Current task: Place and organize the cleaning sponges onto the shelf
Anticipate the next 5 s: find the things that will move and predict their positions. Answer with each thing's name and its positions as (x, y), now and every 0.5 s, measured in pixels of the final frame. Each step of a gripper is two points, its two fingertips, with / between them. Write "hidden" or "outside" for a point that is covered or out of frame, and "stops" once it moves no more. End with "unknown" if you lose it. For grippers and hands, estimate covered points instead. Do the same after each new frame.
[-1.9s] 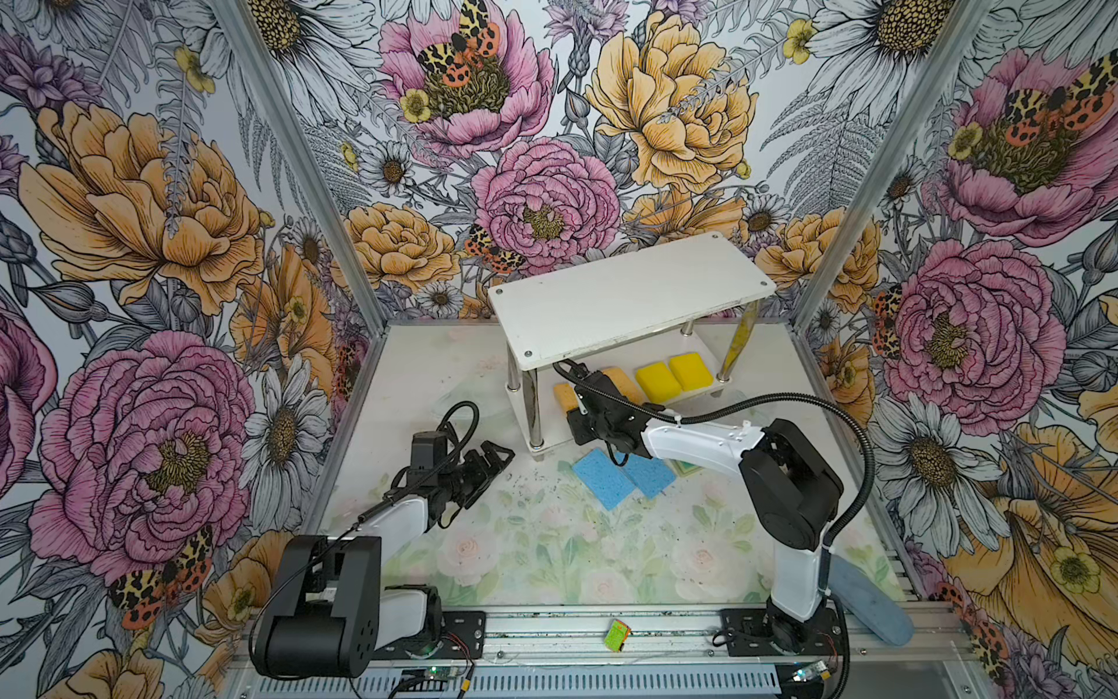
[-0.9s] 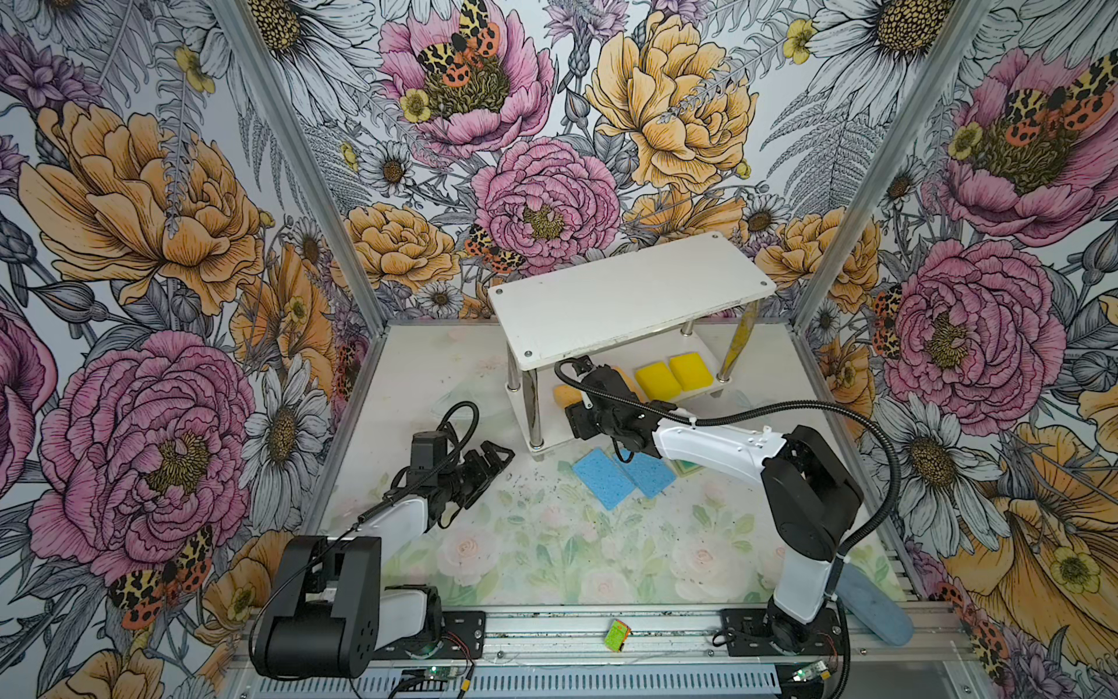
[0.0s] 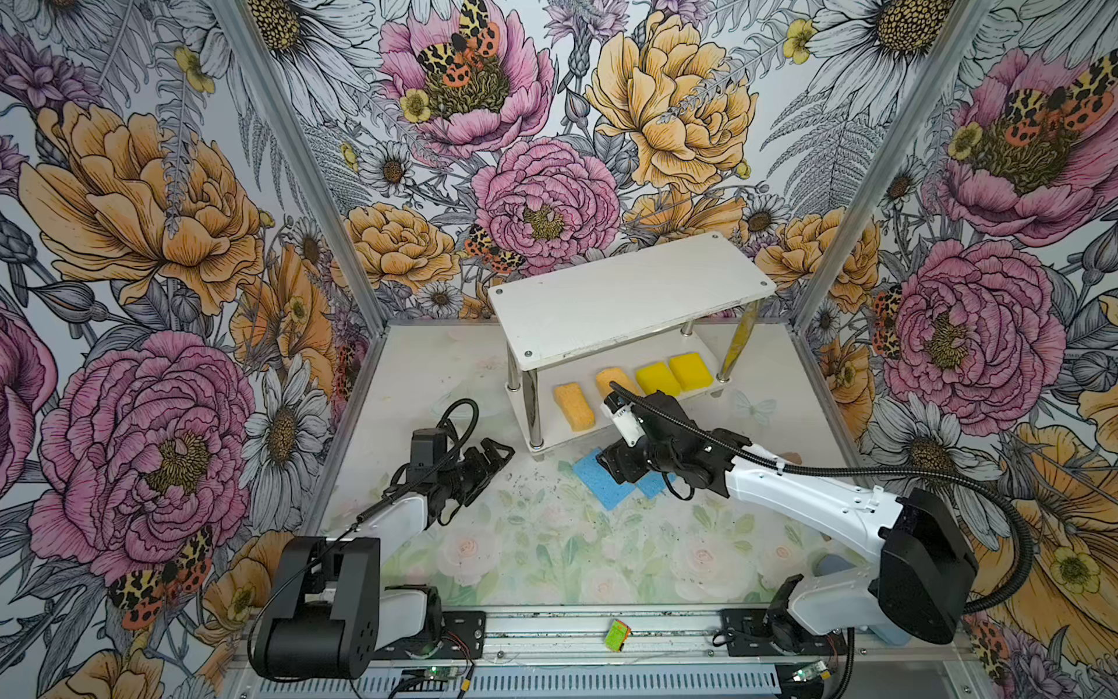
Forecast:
robot's right gripper: (598, 458)/(625, 439) (603, 493)/(628, 476) (595, 503)/(620, 488) (574, 515)/(597, 497) (584, 497)/(616, 482) (577, 502)/(614, 487) (574, 507)/(614, 491) (573, 505)/(612, 489) (572, 506)/(610, 489) (578, 504)/(607, 490) (583, 501)/(601, 492)

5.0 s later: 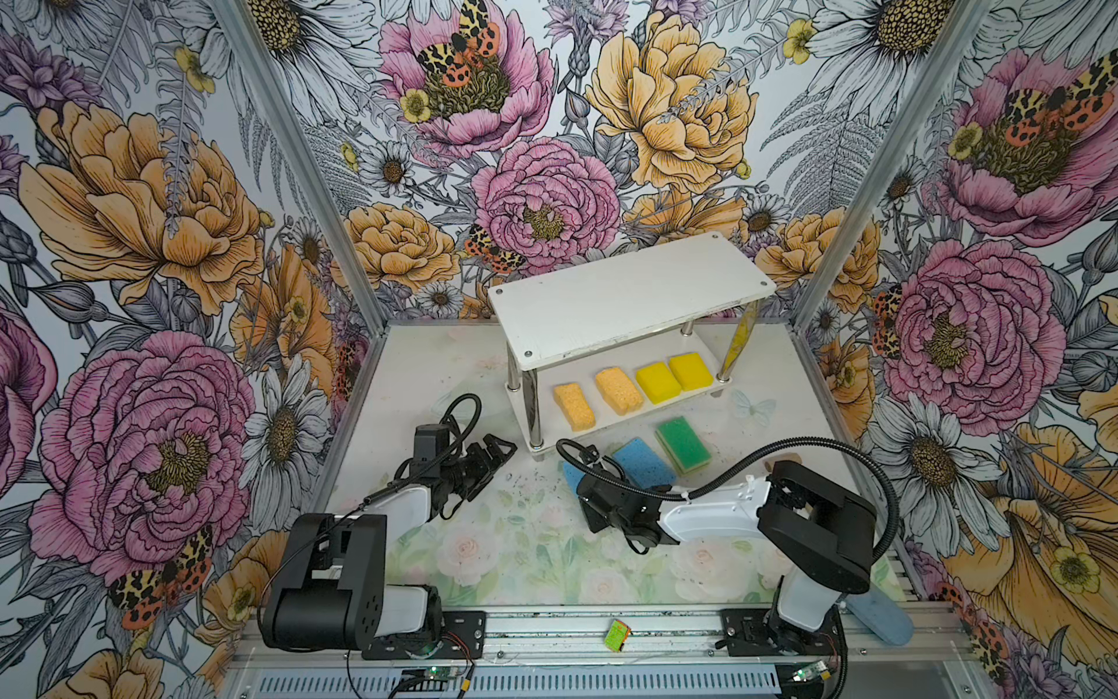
blue sponge: (587, 481) (590, 481) (606, 473) (631, 449) (681, 390) (714, 328) (742, 266) (741, 247) (734, 244) (721, 258) (716, 262)
robot's right gripper: (583, 501)/(601, 492) (589, 500)/(603, 493) (606, 489)/(619, 481) (634, 467)/(645, 460) (688, 415)/(700, 408) (729, 345)/(738, 341) (752, 289)/(760, 286) (765, 238)/(771, 237) (741, 259)/(745, 259) (722, 277)/(730, 276) (716, 278)/(737, 275)

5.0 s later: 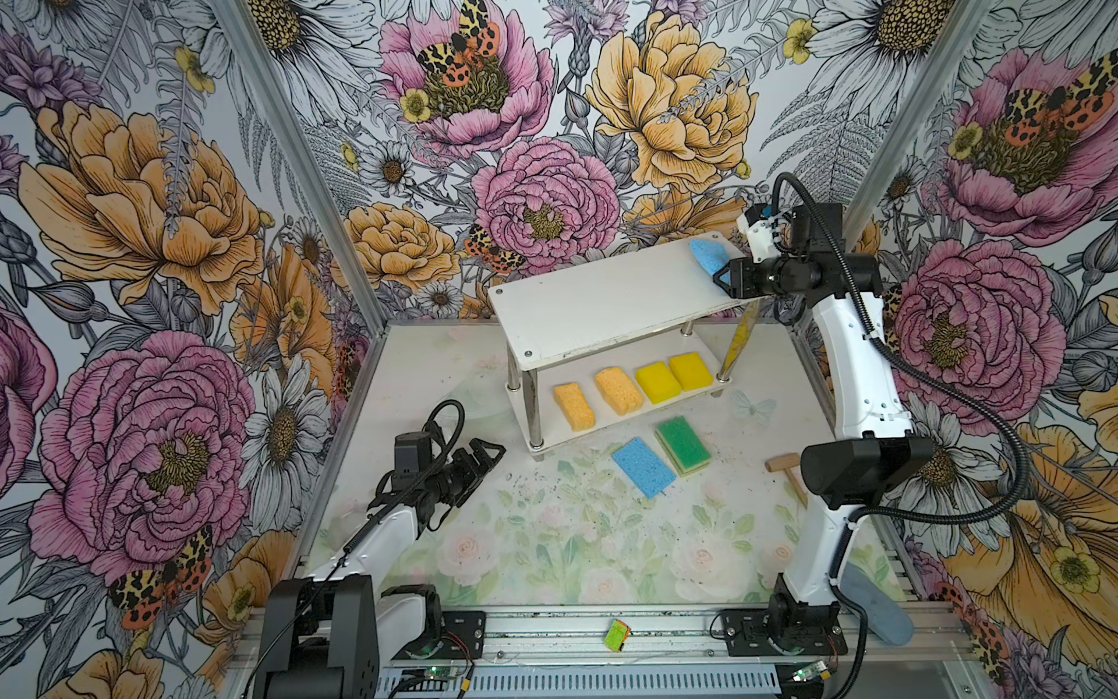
blue sponge: (643, 467) (643, 467) (643, 467) (643, 467) (643, 467) (643, 467) (642, 467) (641, 467) (617, 469) (606, 474) (604, 475)
robot's right gripper: (716, 278)/(737, 275) (712, 279)/(740, 274) (712, 281)/(744, 270) (714, 277)/(751, 261) (677, 332)/(707, 310) (663, 434)/(693, 423) (629, 484)/(658, 475) (627, 489)/(658, 480) (608, 492)/(635, 481) (599, 500)/(624, 485) (602, 495)/(628, 475)

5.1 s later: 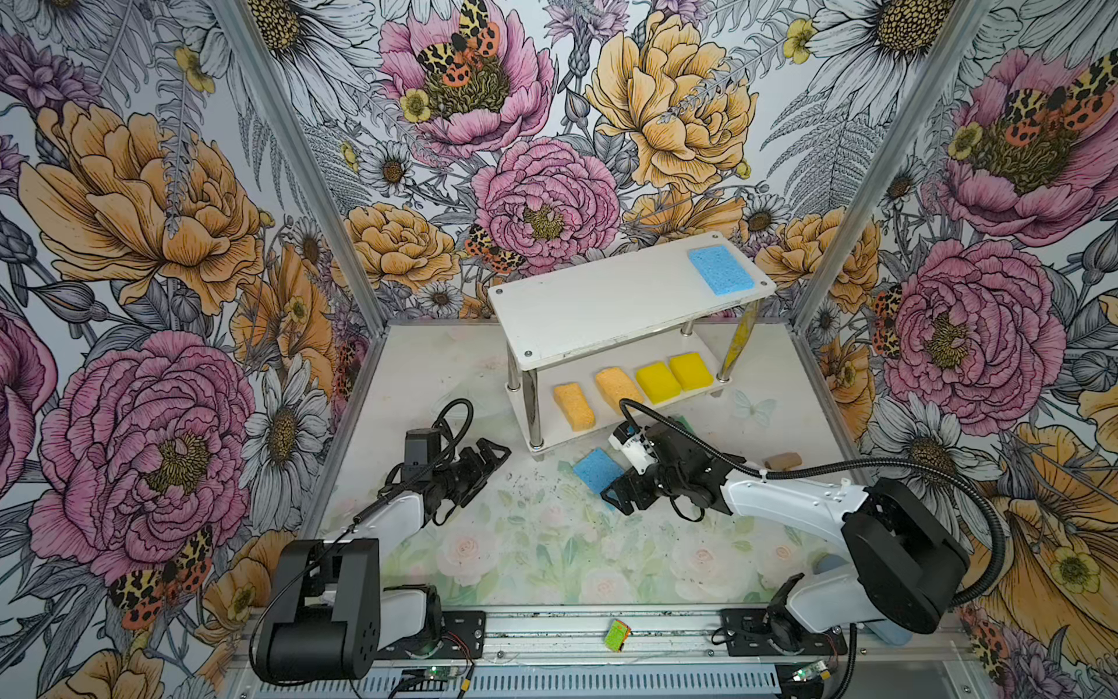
blue sponge: (604, 475) (604, 475) (604, 475) (603, 475) (599, 477) (599, 479) (601, 480) (604, 486) (623, 472) (649, 421) (674, 359)
robot's right gripper: (603, 495)/(630, 474) (603, 493)/(631, 473) (597, 496)/(627, 474) (590, 492)/(619, 469) (584, 490)/(612, 466) (591, 497)/(619, 475) (595, 496)/(616, 480) (602, 496)/(613, 488) (623, 487)/(630, 482) (651, 435)/(657, 431) (680, 370)/(685, 367)

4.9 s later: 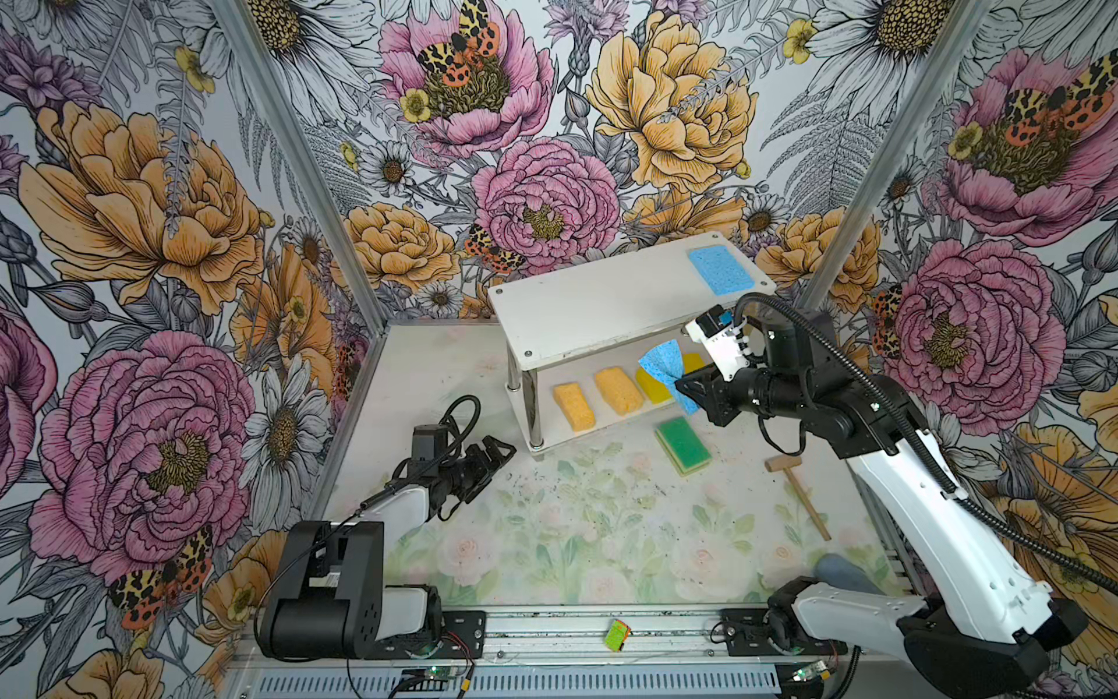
blue sponge: (671, 374) (682, 304) (679, 275) (674, 276) (674, 280) stops
robot's right gripper: (677, 385)/(683, 381) (692, 310)/(696, 307) (683, 276)/(688, 274) (681, 278)/(692, 275) (671, 281)/(698, 273) (666, 270)/(705, 257) (672, 284)/(713, 268) (662, 379)/(698, 355) (664, 447)/(699, 431) (673, 451)/(710, 448) (677, 450)/(715, 443)

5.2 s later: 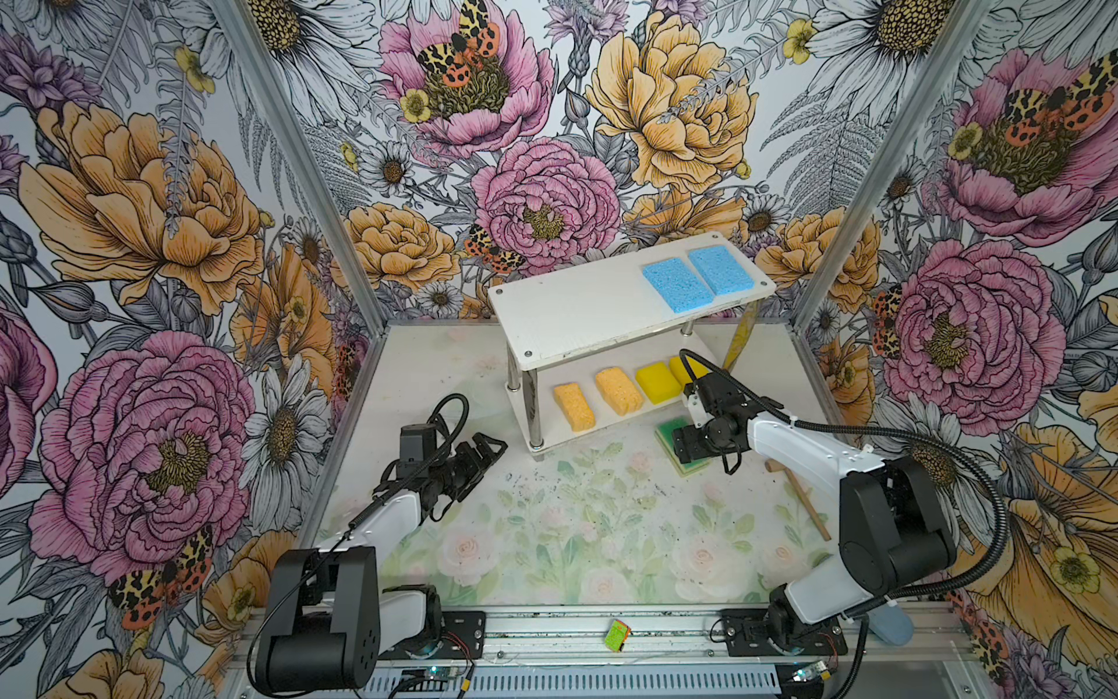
green and yellow sponge: (683, 444) (683, 444) (685, 442) (685, 442) (684, 441) (680, 442) (673, 433) (676, 401) (687, 339) (668, 294) (643, 280)
robot's right gripper: (676, 451)/(712, 443) (673, 453)/(706, 445) (676, 452)/(702, 445) (678, 450)/(698, 445) (679, 450)/(695, 446) (677, 451)/(691, 448) (674, 450)/(688, 447) (676, 418)/(688, 415) (694, 356)/(707, 350) (668, 293)/(680, 289) (641, 290)/(654, 287)

